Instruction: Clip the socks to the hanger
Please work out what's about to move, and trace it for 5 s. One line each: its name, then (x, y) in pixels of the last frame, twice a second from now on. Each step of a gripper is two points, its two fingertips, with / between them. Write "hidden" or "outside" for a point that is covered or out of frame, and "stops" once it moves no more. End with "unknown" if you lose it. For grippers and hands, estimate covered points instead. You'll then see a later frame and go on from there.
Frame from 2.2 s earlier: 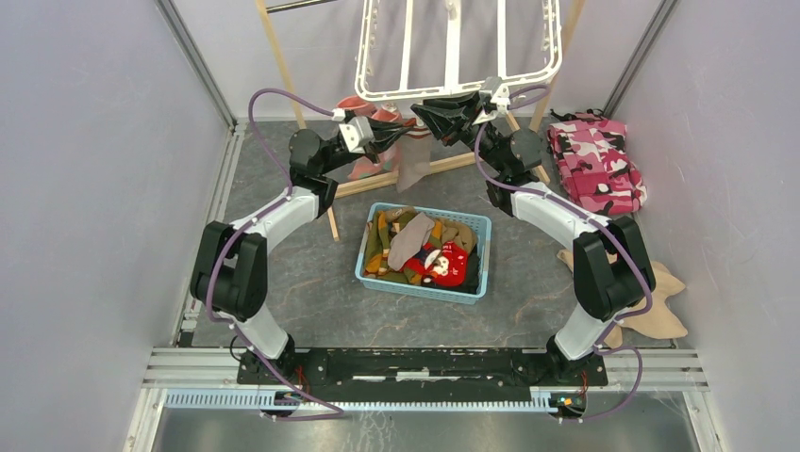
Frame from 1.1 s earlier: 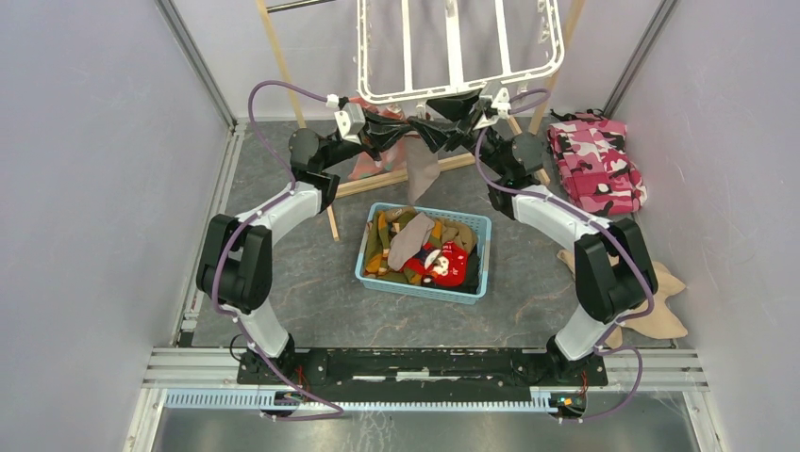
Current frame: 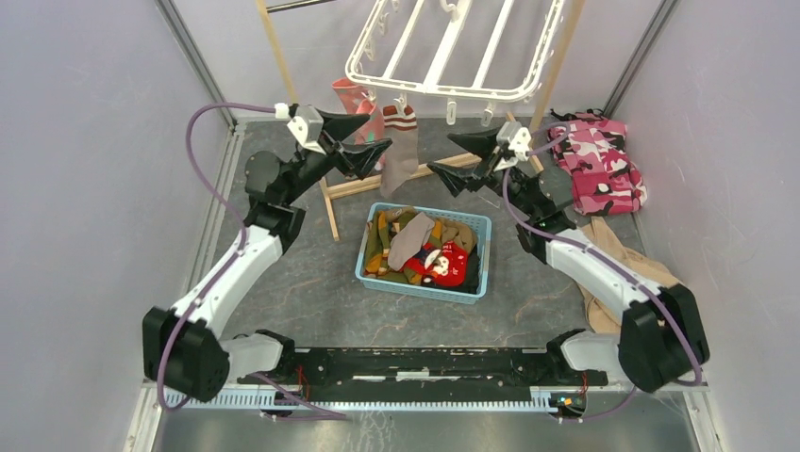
grey sock with striped cuff: (400, 149) (416, 144) (408, 157) (417, 150) (405, 151) (415, 146) stops
grey sock with striped cuff: (410, 240) (410, 240) (410, 240) (410, 240) (410, 240) (411, 240) (416, 230) (421, 234) (426, 237) stops
robot's left gripper: (370, 116)/(390, 138) (360, 189)/(379, 212) (368, 235)/(378, 241) (405, 244)/(424, 252) (409, 236)/(425, 243) (419, 233)/(423, 234) (421, 221)/(421, 221) (423, 218)/(423, 218) (429, 221)/(429, 221) (429, 226)/(429, 226) (417, 214)/(417, 214)
robot's right gripper: (429, 161)/(448, 135) (442, 218)/(465, 188) (453, 251)/(476, 224) (454, 257)/(477, 230) (455, 256)/(479, 229) (454, 257)/(477, 231) (452, 260)/(473, 232) (444, 261)/(463, 231) (427, 264)/(444, 234) (420, 256)/(436, 232) (424, 249)/(424, 249)

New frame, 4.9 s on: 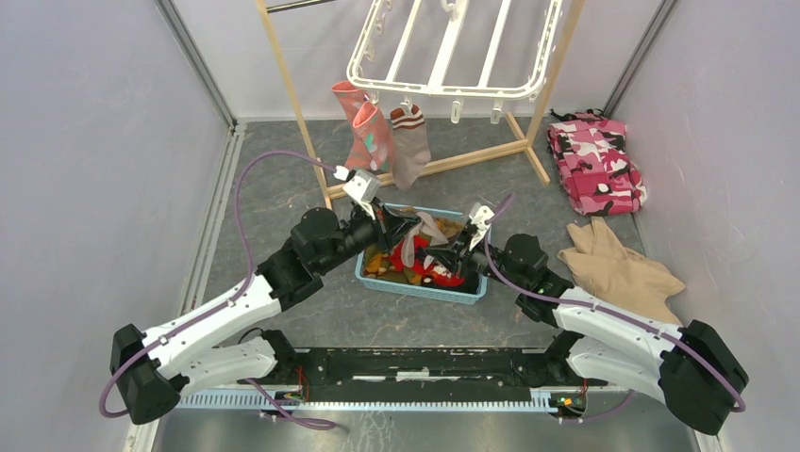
grey sock with striped cuff: (424, 237) (434, 251) (434, 256) (434, 259) (434, 257) (435, 256) (436, 255) (441, 258) (441, 260) (439, 263) (439, 269)
robot's left gripper: (419, 216)/(419, 216) (402, 206)/(418, 212) (396, 249)/(410, 274) (418, 270)/(429, 306) (424, 262)/(431, 274) (424, 272)/(424, 272) (416, 264)/(416, 264) (421, 264)/(421, 264) (420, 270)/(420, 270) (422, 272)/(422, 272) (407, 259)/(415, 286)
robot's right gripper: (425, 248)/(425, 247) (419, 256)/(419, 256) (419, 246)/(419, 246) (419, 248)/(419, 248) (419, 246)/(419, 246) (420, 246)/(419, 251) (433, 258)/(443, 252) (434, 270)/(452, 239) (424, 272)/(429, 243) (423, 268)/(423, 268) (436, 253)/(436, 253)

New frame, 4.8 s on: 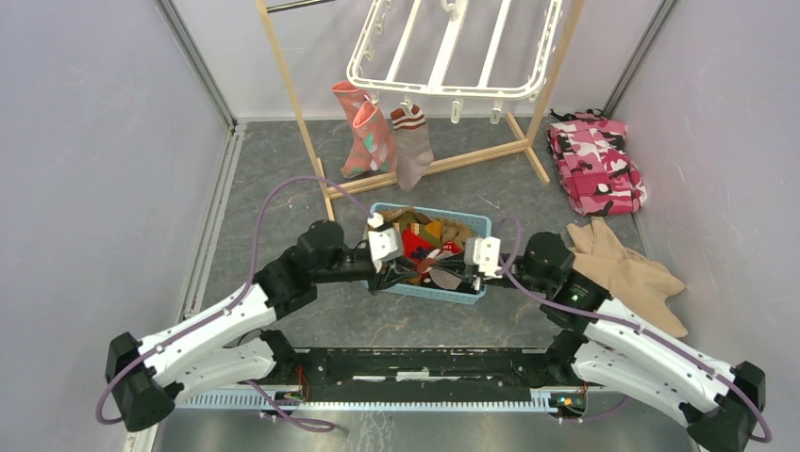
grey sock with striped cuff: (440, 270) (438, 267) (436, 265) (433, 265) (432, 265) (424, 258) (416, 259) stops
robot's left gripper: (417, 266)/(419, 273) (390, 248)/(406, 284) (404, 237)/(413, 262) (414, 241)/(417, 255) (418, 250)/(418, 250) (415, 242)/(415, 242) (409, 239)/(409, 239) stops
robot's right gripper: (430, 262)/(430, 262) (437, 246)/(437, 246) (432, 244)/(432, 244) (430, 243)/(430, 243) (431, 241)/(431, 241) (436, 241)/(445, 221) (444, 189)/(464, 163) (435, 145)/(458, 125) (446, 121)/(471, 105) (444, 108)/(469, 93) (448, 104)/(468, 92)

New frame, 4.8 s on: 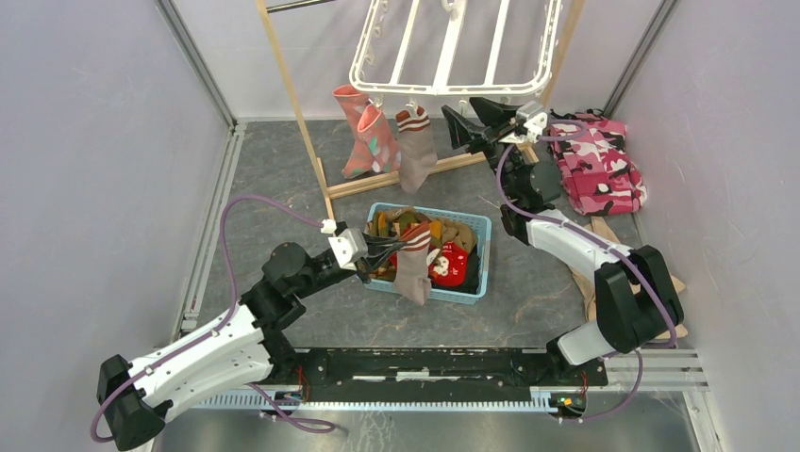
grey sock with striped cuff: (416, 147) (419, 147) (415, 147) (410, 145) (408, 145) (406, 144) (404, 144) (401, 143) stops
grey sock with striped cuff: (414, 262) (414, 262) (414, 262) (416, 254) (420, 219) (420, 203) (420, 187) (424, 172) (428, 164) (430, 160) (429, 157)
robot's left gripper: (406, 240)/(406, 240) (406, 240)/(406, 240) (406, 241)/(406, 241) (411, 234)/(411, 234) (413, 172)/(413, 172) (426, 147)/(426, 147) (416, 142)/(416, 142) (423, 135)/(423, 135) (429, 131)/(429, 131) (430, 127)/(430, 127) (431, 121)/(431, 121)
robot's right gripper: (446, 105)/(469, 92) (452, 101)/(468, 91) (456, 99)/(466, 93) (458, 98)/(458, 98) (457, 98)/(457, 98) (455, 99)/(455, 99) (451, 99)/(451, 99) (448, 100)/(448, 100) stops

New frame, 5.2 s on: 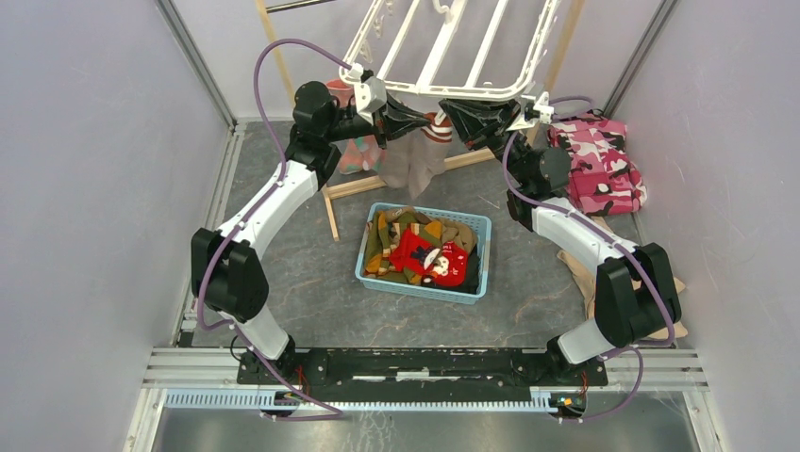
grey sock with striped cuff: (395, 144) (407, 145) (420, 146) (410, 149) (407, 148) (401, 149) (405, 147) stops
grey sock with striped cuff: (429, 155) (446, 153) (463, 151) (450, 154) (446, 155) (441, 154) (446, 155) (445, 154) (450, 156) (445, 154) (452, 156)
red cartoon sock: (414, 253) (414, 253) (414, 253) (414, 253) (414, 253) (414, 253) (414, 253) (416, 253) (419, 237) (429, 225) (420, 229)
olive and orange sock: (398, 230) (398, 230) (398, 230) (398, 230) (398, 230) (398, 230) (398, 230) (402, 233) (416, 251) (416, 256) (417, 259)
robot's left gripper: (431, 120)/(431, 120) (432, 119)/(432, 119) (426, 120)/(431, 137) (395, 140)/(408, 170) (374, 200)/(387, 230) (373, 240)/(383, 245) (404, 248)/(418, 251) (405, 248)/(405, 249) (412, 230)/(412, 230) (422, 220)/(422, 220) (410, 227)/(410, 227)
robot's right gripper: (442, 100)/(445, 98) (438, 105)/(447, 95) (441, 124)/(464, 101) (461, 155)/(493, 132) (472, 199)/(503, 176) (469, 242)/(495, 219) (465, 251)/(490, 231) (465, 253)/(490, 233) (462, 257)/(485, 235) (453, 267)/(471, 238) (456, 256)/(472, 235)

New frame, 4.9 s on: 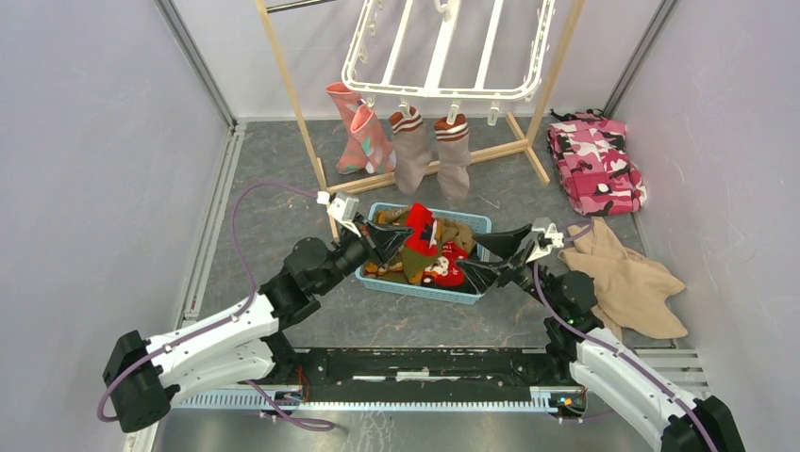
red cartoon sock: (421, 230) (411, 225) (416, 226) (400, 220) (403, 224) (407, 227) (411, 221) (433, 232) (434, 242) stops
olive and orange sock: (416, 260) (419, 256) (415, 258) (416, 252) (414, 256) (412, 258) (418, 253) (418, 249) (413, 244) stops
robot's left gripper: (412, 227)/(412, 227) (403, 225)/(403, 225) (406, 226)/(406, 226) (391, 220)/(391, 220) (401, 227)/(401, 227) (402, 230)/(402, 230) (396, 233)/(397, 234) (390, 249)/(404, 256) (396, 248)/(409, 276) (416, 240)/(426, 252) (427, 234)/(433, 240)
robot's right gripper: (455, 258)/(472, 235) (451, 252)/(453, 250) (425, 260)/(425, 269) (422, 254)/(420, 262) (416, 244)/(412, 249) (413, 245)/(413, 247) (428, 233)/(428, 233) (447, 223)/(447, 223) (435, 244)/(435, 244) (431, 250)/(431, 250) (430, 251)/(430, 251)

